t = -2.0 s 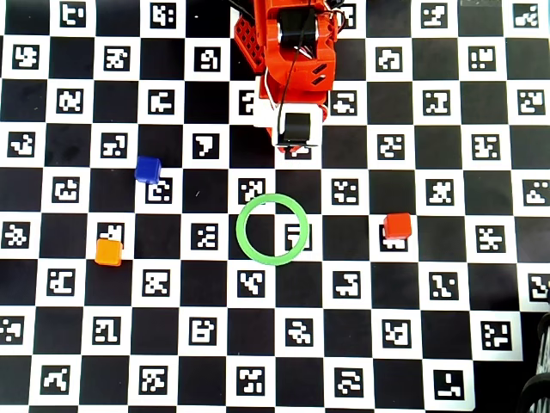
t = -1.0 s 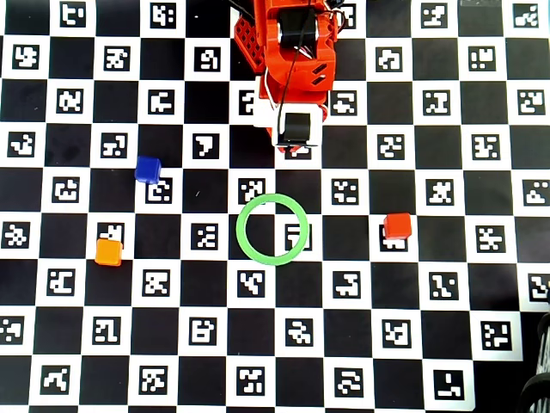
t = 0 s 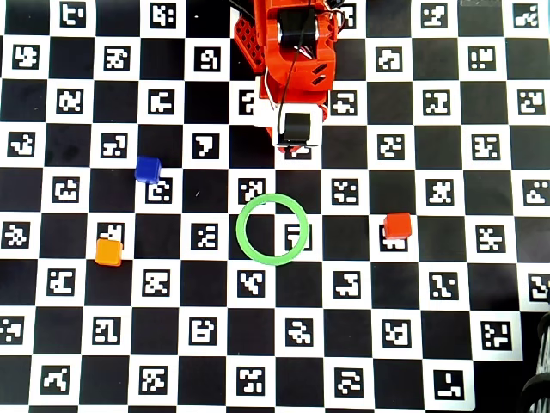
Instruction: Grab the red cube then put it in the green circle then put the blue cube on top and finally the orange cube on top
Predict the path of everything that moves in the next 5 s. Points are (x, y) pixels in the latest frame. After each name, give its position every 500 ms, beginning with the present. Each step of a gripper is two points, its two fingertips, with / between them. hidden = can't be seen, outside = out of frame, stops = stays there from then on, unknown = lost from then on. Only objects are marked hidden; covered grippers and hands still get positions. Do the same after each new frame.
red robot gripper: (294, 151)/(284, 151) (294, 151)/(283, 151) (295, 154)/(284, 154) (313, 163)/(303, 161) (352, 177)/(345, 169) (392, 192)/(387, 177) (404, 216)/(399, 188) (409, 243)/(402, 200) (411, 266)/(405, 210) (405, 272)/(400, 214) (403, 274)/(399, 214)

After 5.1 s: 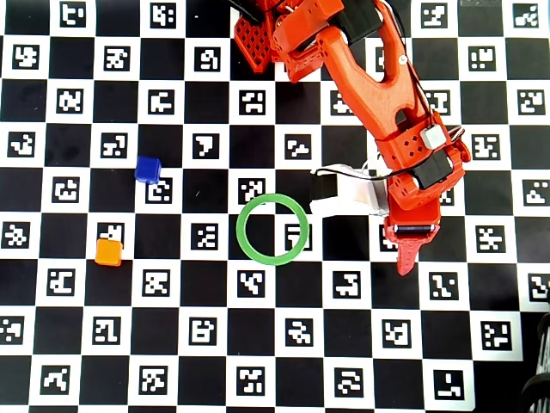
red robot gripper: (403, 274)/(399, 214) (401, 245)/(399, 215) (408, 250)/(402, 219) (337, 250)/(335, 219) (278, 248)/(279, 218) (273, 249)/(274, 217) (272, 249)/(274, 217) (273, 249)/(274, 216) (274, 250)/(275, 216) (276, 264)/(276, 215) (276, 274)/(277, 217)

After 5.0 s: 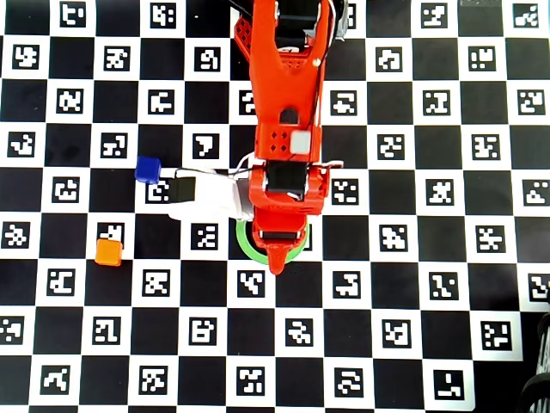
red robot gripper: (276, 274)/(277, 217) (234, 243)/(237, 187) (161, 219)/(165, 164) (138, 210)/(141, 157) (145, 212)/(146, 158) (143, 215)/(145, 159) (147, 217)/(148, 160) (147, 211)/(149, 159) (145, 204)/(148, 159) (146, 191)/(149, 157) (159, 192)/(161, 162)

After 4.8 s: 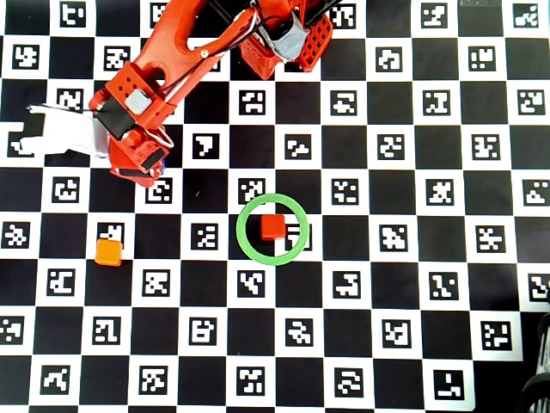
red robot gripper: (149, 185)/(151, 155) (174, 203)/(176, 173) (238, 220)/(238, 191) (289, 227)/(288, 198) (293, 235)/(292, 205) (285, 238)/(284, 208) (278, 245)/(278, 213) (274, 248)/(275, 215) (271, 245)/(273, 213) (276, 244)/(277, 212) (278, 244)/(278, 212)

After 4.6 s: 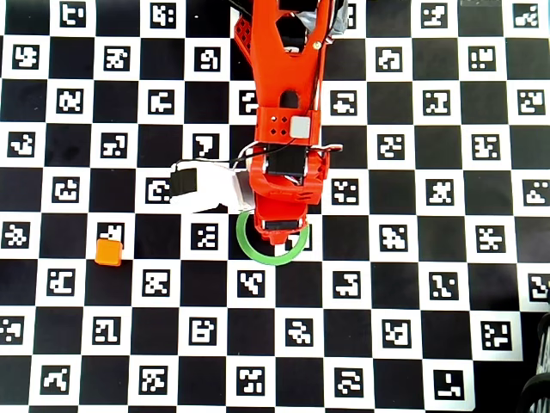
red robot gripper: (278, 244)/(278, 212) (278, 244)/(278, 212) (278, 245)/(278, 213) (277, 256)/(277, 212) (279, 266)/(278, 209) (260, 271)/(261, 208) (184, 279)/(189, 216) (118, 282)/(124, 223) (105, 293)/(110, 237) (101, 300)/(107, 242) (107, 278)/(108, 241)

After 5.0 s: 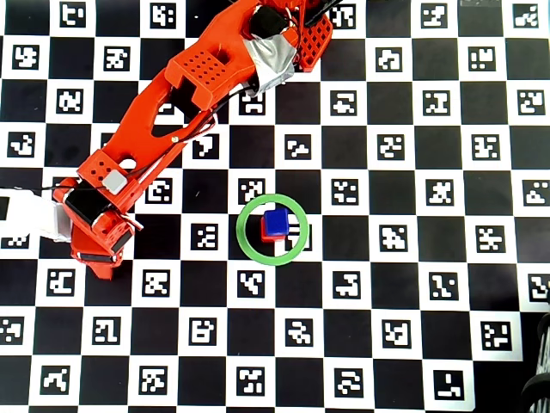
red robot gripper: (107, 278)/(108, 241) (111, 265)/(113, 232) (115, 253)/(117, 223) (162, 239)/(164, 210) (221, 229)/(223, 200) (254, 233)/(256, 205) (271, 241)/(272, 211) (283, 241)/(283, 211) (281, 244)/(281, 213) (279, 244)/(279, 212) (279, 228)/(280, 190)

